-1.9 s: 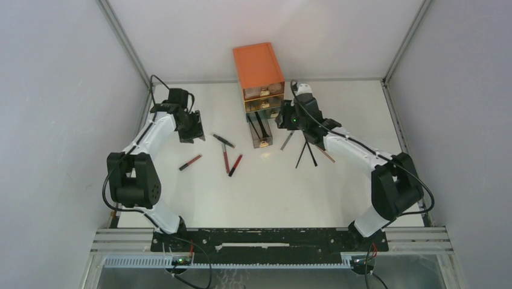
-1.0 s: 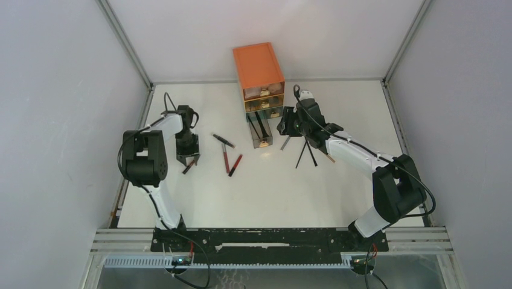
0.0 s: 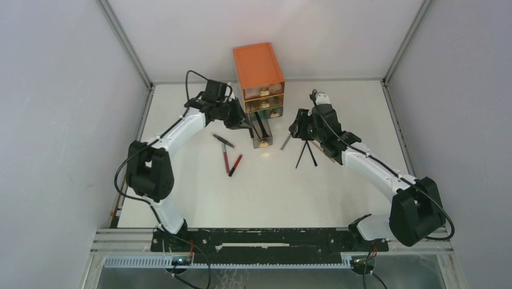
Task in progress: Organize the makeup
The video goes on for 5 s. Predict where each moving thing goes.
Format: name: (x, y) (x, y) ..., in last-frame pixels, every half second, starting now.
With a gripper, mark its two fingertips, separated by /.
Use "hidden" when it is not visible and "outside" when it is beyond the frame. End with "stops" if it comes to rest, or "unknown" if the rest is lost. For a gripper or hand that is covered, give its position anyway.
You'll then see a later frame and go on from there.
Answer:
rose-gold makeup brush: (322, 150) (322, 150) (322, 150) (324, 147) (324, 144) (304, 134) (274, 132) (263, 130) (260, 128) stops
robot's left gripper: (250, 126)/(251, 125) (256, 121)/(259, 119) (256, 122)/(262, 118) (252, 123)/(258, 120) (250, 125)/(256, 123) (232, 120)/(238, 118) (219, 121)/(225, 118) (215, 122)/(221, 119) stops
robot's right gripper: (291, 128)/(300, 128) (303, 130)/(313, 131) (317, 143)/(328, 145) (322, 149)/(329, 150) (327, 149)/(327, 149) (312, 137)/(312, 137) (269, 139)/(269, 139) (264, 135)/(264, 135) (259, 130)/(266, 132) (279, 125)/(282, 126) (307, 140)/(314, 141)

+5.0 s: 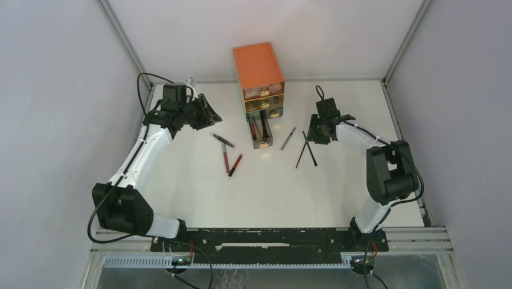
thin black makeup brush: (303, 150) (303, 150) (301, 149) (285, 137) (267, 132) (261, 131) (258, 130) stops
robot's right gripper: (307, 140)/(314, 142) (301, 148)/(306, 150) (301, 145)/(301, 145) (288, 128)/(288, 128) (263, 126)/(263, 126) (261, 128)/(261, 128) (260, 126)/(266, 128) (295, 126)/(302, 127) (307, 146)/(316, 145) (311, 147)/(312, 147) (303, 142)/(303, 142)

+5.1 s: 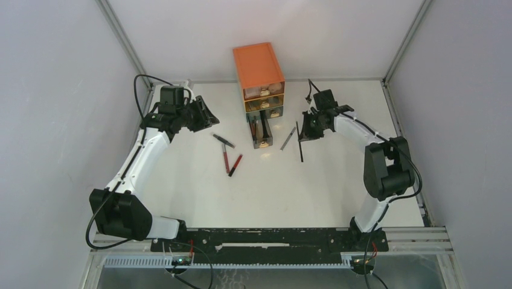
long black makeup pencil: (299, 142) (266, 156) (236, 181) (235, 181) (235, 181) (235, 181) (239, 190) (251, 184) (261, 160) (264, 141) (263, 134)
dark grey mascara tube: (224, 141) (224, 140) (225, 139) (227, 136) (229, 133) (232, 130) (234, 127) (237, 123) hidden hidden hidden
robot's left gripper: (212, 124)/(218, 121) (212, 124)/(218, 121) (209, 126)/(216, 124) (217, 177)/(228, 175) (229, 175)/(239, 178) (240, 180)/(247, 185) (244, 183)/(246, 184) (257, 177)/(257, 177) (264, 145)/(264, 145) (265, 131)/(265, 131) (261, 129)/(261, 129)
robot's right gripper: (299, 140)/(299, 140) (266, 133)/(266, 133) (267, 136)/(267, 136) (265, 147)/(272, 146) (276, 146)/(283, 146) (293, 143)/(300, 145) (292, 143)/(300, 145) (293, 140)/(301, 142) (305, 135)/(312, 138) (307, 137)/(315, 139) (310, 138)/(317, 141)

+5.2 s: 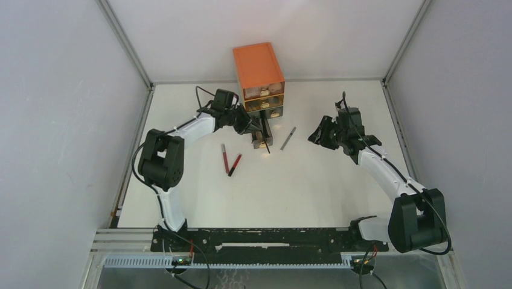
robot's left gripper: (261, 129)/(261, 129) (257, 129)/(259, 127) (254, 127)/(258, 124) (246, 134)/(250, 133) (242, 141)/(246, 140) (241, 143)/(245, 143) (220, 134)/(227, 131) (223, 126)/(230, 122) (226, 124)/(233, 119) (228, 126)/(233, 123) (228, 126)/(228, 126)
robot's right gripper: (310, 138)/(317, 141) (310, 140)/(317, 142) (307, 140)/(314, 142) (280, 141)/(280, 141) (271, 134)/(271, 134) (273, 132)/(276, 132) (299, 135)/(305, 137) stops

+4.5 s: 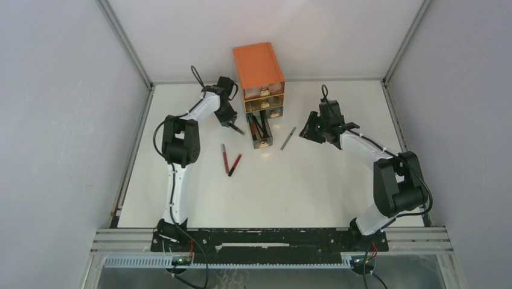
dark grey mascara tube: (234, 127) (230, 126) (249, 124) (260, 129) (260, 128) (258, 130) (256, 128) stops
robot's left gripper: (228, 126)/(233, 124) (227, 125)/(227, 125) (257, 117)/(257, 117) (262, 123)/(262, 123) (263, 119)/(263, 119) (259, 131)/(259, 131) (255, 123)/(255, 123) (252, 124)/(256, 122) (249, 127)/(254, 124) (223, 151)/(233, 147) (216, 152)/(226, 148)
robot's right gripper: (301, 135)/(306, 137) (302, 137)/(307, 139) (305, 139)/(311, 141) (311, 139)/(317, 141) (312, 140)/(317, 142) (312, 140)/(317, 142) (312, 140)/(317, 142) (312, 140)/(317, 142) (305, 142)/(313, 144) (287, 136)/(295, 139) (289, 138)/(295, 141)

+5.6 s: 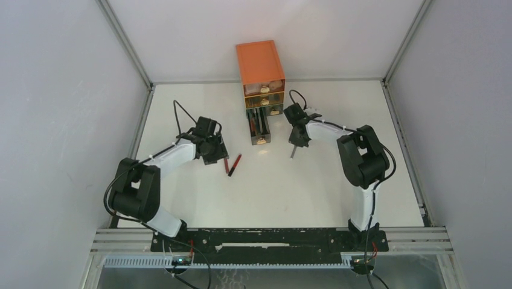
silver eyeliner pen: (296, 144) (302, 146) (301, 146) (302, 146) (296, 143) (273, 134) (260, 125) (260, 125) (261, 127) stops
red lip gloss with silver cap: (226, 158) (225, 157) (233, 144) (251, 123) (258, 124) stops
red lip gloss with black cap: (235, 165) (235, 165) (235, 165) (235, 165) (235, 165) (235, 165) (235, 165) (235, 165) (235, 165) (233, 166) (243, 140)
robot's left gripper: (218, 161)/(228, 157) (226, 161)/(226, 161) (234, 148)/(234, 148) (256, 122)/(256, 122) (255, 127)/(260, 124) (248, 122)/(254, 120) (226, 149)/(239, 147) (225, 167)/(240, 166) (231, 170)/(240, 170) (233, 169)/(233, 169) (252, 132)/(252, 132)
robot's right gripper: (299, 145)/(299, 145) (302, 142)/(302, 142) (301, 144)/(301, 144) (303, 145)/(303, 145) (301, 142)/(301, 142) (272, 132)/(272, 132) (259, 125)/(259, 125) (257, 123)/(263, 125) (261, 123)/(269, 125) (280, 131)/(288, 133) (294, 128)/(301, 131)

